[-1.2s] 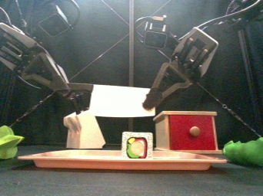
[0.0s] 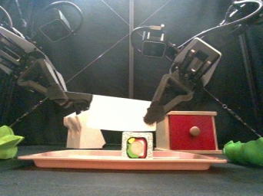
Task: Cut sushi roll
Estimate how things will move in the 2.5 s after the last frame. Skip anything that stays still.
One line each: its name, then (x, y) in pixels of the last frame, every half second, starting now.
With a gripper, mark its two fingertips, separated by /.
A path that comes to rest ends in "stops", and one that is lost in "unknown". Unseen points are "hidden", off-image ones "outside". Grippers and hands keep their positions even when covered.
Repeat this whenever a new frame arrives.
white cleaver with black handle: (113, 112) (112, 118) (110, 128) (109, 132) (108, 124) (107, 116)
pink tray: (122, 160) (122, 160) (119, 160) (117, 160) stops
left gripper: (66, 104)/(70, 101) (66, 108)/(70, 106) (62, 120)/(67, 117) (59, 123)/(64, 121) (56, 115)/(62, 113) (53, 106)/(60, 104)
right gripper: (146, 122)/(149, 122) (146, 128)/(149, 128) (145, 136)/(148, 136) (147, 141)/(150, 141) (147, 134)/(150, 135) (146, 128)/(150, 128)

